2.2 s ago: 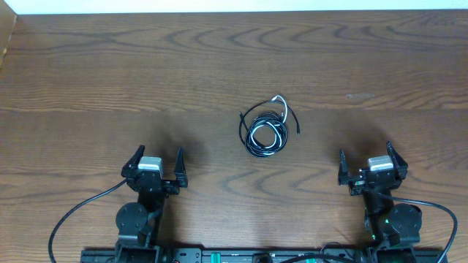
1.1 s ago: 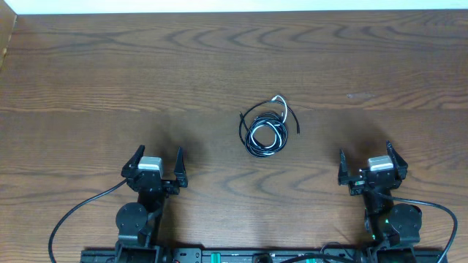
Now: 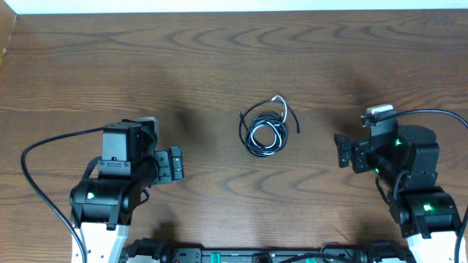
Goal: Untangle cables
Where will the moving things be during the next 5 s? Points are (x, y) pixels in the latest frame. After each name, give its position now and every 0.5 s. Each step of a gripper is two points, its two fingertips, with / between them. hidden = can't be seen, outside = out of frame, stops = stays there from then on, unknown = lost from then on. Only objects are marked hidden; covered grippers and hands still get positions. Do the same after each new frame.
white cable: (271, 129) (271, 129) (271, 129) (276, 132) (285, 136) (294, 139) (286, 137) (273, 133) (271, 135) (276, 137) (291, 132)
black cable 1: (265, 131) (265, 131) (265, 131) (270, 133) (279, 135) (288, 137) (282, 132) (271, 125) (269, 124) (271, 126) (271, 129)
black cable 2: (268, 131) (268, 131) (268, 131) (273, 133) (282, 135) (291, 137) (283, 130) (272, 122) (270, 120) (273, 121) (288, 128)
robot's left gripper: (145, 159)/(180, 156) (171, 127)/(205, 128) (218, 122)/(245, 127) (225, 132)/(248, 136) (244, 135)/(267, 140) (256, 135)/(279, 141) (270, 139)/(275, 140) (254, 101)/(256, 101) (260, 115)/(261, 115) (270, 114)/(271, 114) (218, 127)/(220, 127)
robot's right gripper: (336, 134)/(376, 126) (301, 133)/(334, 120) (281, 135)/(300, 133) (283, 133)/(283, 133) (294, 124)/(294, 124) (320, 134)/(337, 137) (313, 134)/(330, 136) (301, 129)/(320, 131) (264, 124)/(275, 120) (265, 118)/(266, 118) (314, 89)/(314, 89)

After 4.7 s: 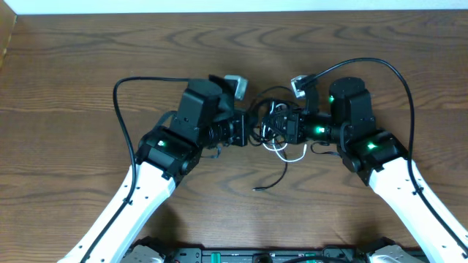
white cable: (279, 135) (299, 130) (186, 160) (161, 162) (161, 162) (211, 148) (262, 134) (266, 139) (271, 144) (275, 148) (276, 150)
black cable 1: (269, 126) (272, 131) (175, 139) (139, 143) (139, 143) (168, 141) (197, 139) (208, 141) (218, 144) (228, 146) (229, 147)
black cable 2: (273, 121) (298, 132) (189, 150) (165, 154) (165, 154) (194, 148) (223, 142) (237, 147) (251, 152) (265, 158) (266, 159)
robot's left gripper: (253, 118)/(254, 118) (221, 120)/(223, 120) (148, 97)/(158, 92) (171, 144)/(192, 137) (177, 151)/(188, 150) (190, 156)/(191, 156) (275, 113)/(276, 113) (294, 124)/(295, 124) (207, 127)/(208, 127) (200, 155)/(215, 153) (201, 158)/(215, 156)
robot's right gripper: (265, 118)/(265, 118) (363, 111)/(364, 111) (375, 116)/(377, 116) (349, 117)/(358, 119) (349, 118)/(358, 120) (349, 117)/(358, 120) (292, 132)/(301, 125) (307, 124)/(311, 123) (397, 123)/(401, 125) (302, 142)/(317, 138) (295, 150)/(305, 147)

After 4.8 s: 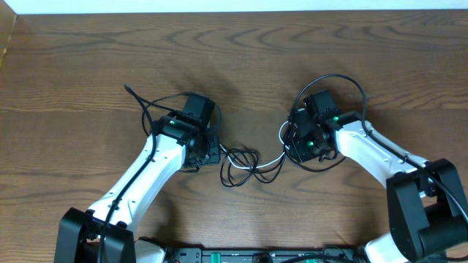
white cable: (275, 148) (278, 152) (281, 150) (281, 149) (281, 149) (280, 150) (282, 145) (271, 139) (259, 133) (252, 130) (251, 129)
black cable 1: (228, 146) (229, 149) (230, 149) (230, 149) (230, 149) (230, 149) (230, 149) (227, 144) (225, 139) (223, 135) (223, 134)
black cable 2: (265, 158) (267, 161) (268, 160) (268, 160) (268, 160) (268, 160) (270, 161) (264, 155) (256, 148) (253, 144) (254, 142)
robot's left gripper: (201, 158)/(215, 156) (201, 158)/(215, 156) (201, 159)/(215, 156) (201, 158)/(215, 156) (201, 158)/(215, 156) (201, 159)/(215, 156) (201, 159)/(215, 156) (201, 158)/(215, 156) (200, 159)/(215, 157) (200, 159)/(215, 157) (171, 162)/(188, 157)
robot's right gripper: (291, 154)/(301, 150) (293, 157)/(293, 157) (327, 71)/(329, 71) (279, 118)/(289, 118) (282, 124)/(292, 126) (281, 128)/(286, 129) (283, 130)/(283, 130) (348, 13)/(348, 13) (264, 100)/(276, 96) (244, 115)/(255, 107) (249, 122)/(259, 115)

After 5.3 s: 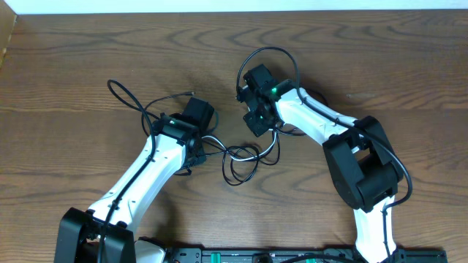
white cable: (251, 130) (261, 110) (264, 101) (264, 101) (264, 101) (294, 83) (308, 66) (290, 66) (280, 67) (291, 62) (295, 63)
black cable 1: (223, 134) (233, 123) (235, 119) (235, 119) (235, 119) (263, 124) (280, 130) (269, 135) (260, 140) stops
black cable 2: (254, 142) (265, 123) (269, 117) (269, 117) (269, 117) (285, 122) (294, 129) (284, 135) (275, 142) stops
robot's left gripper: (171, 163)/(188, 158) (171, 163)/(188, 158) (171, 162)/(188, 157) (171, 162)/(188, 157) (173, 162)/(190, 157) (174, 160)/(191, 155) (190, 151)/(212, 145) (244, 114)/(264, 112) (255, 86)/(270, 83) (251, 94)/(260, 92) (248, 87)/(261, 71)
robot's right gripper: (256, 126)/(256, 126) (325, 18)/(325, 18) (328, 51)/(337, 50) (263, 78)/(278, 72) (260, 80)/(263, 78) (296, 11)/(296, 11) outside (293, 10)/(293, 10) (275, 27)/(275, 27) (316, 4)/(316, 4) (309, 13)/(309, 13)

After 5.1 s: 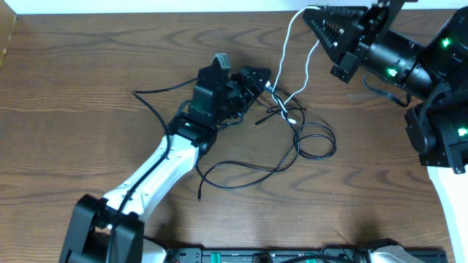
white cable: (295, 64) (318, 75) (283, 110) (262, 132) (260, 137) (258, 135) (253, 128) (240, 127) (214, 128) (210, 127) (205, 122)
black cable 1: (258, 142) (254, 149) (243, 150) (239, 153) (241, 156) (239, 155) (233, 155) (225, 156) (208, 156) (206, 155) (203, 153)
black cable 2: (273, 144) (271, 146) (255, 149) (250, 154) (254, 157) (255, 156) (257, 152) (252, 152) (230, 155) (227, 154) (221, 151)
robot's left gripper: (257, 87)/(269, 71) (240, 106)/(241, 105) (185, 101)/(187, 100) (250, 93)/(250, 93) (247, 98)/(248, 98) (249, 100)/(250, 100) (203, 135)/(205, 134) (190, 137)/(191, 137) (178, 106)/(179, 105) (176, 101)/(178, 101) (173, 99)/(174, 98)
robot's right gripper: (305, 15)/(305, 15) (393, 13)/(393, 13) outside (317, 71)/(328, 73) (252, 102)/(265, 109) (246, 110)/(246, 110) (387, 29)/(387, 29) (261, 121)/(270, 119) (216, 131)/(225, 124) (204, 143)/(213, 137) (206, 127)/(215, 123)

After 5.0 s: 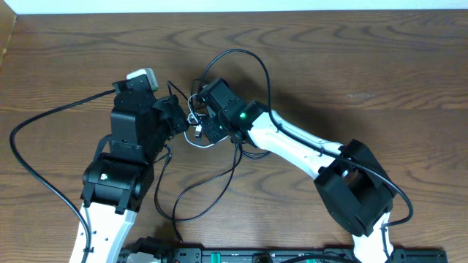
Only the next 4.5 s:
white cable: (205, 122) (207, 124) (282, 118) (295, 118) (309, 117) (320, 117) (322, 115) (351, 83) (391, 64) (417, 62)
black cable 1: (203, 153) (203, 155) (223, 159) (223, 161) stops
black cable 2: (221, 151) (224, 150) (256, 159) (259, 160) (261, 160) (263, 161) (263, 161) (269, 156) (277, 155) (281, 157)
robot's left gripper: (173, 99)/(174, 98) (176, 119)/(177, 118) (169, 139)/(171, 138) (116, 121)/(117, 120) (160, 133)/(161, 132) (172, 138)/(173, 137) stops
robot's right gripper: (206, 127)/(215, 123) (230, 115)/(230, 115) (412, 76)/(412, 76) outside (409, 82)/(426, 90) (311, 143)/(330, 138) (311, 153)/(319, 148) (349, 52)/(349, 52) (456, 2)/(456, 2) outside

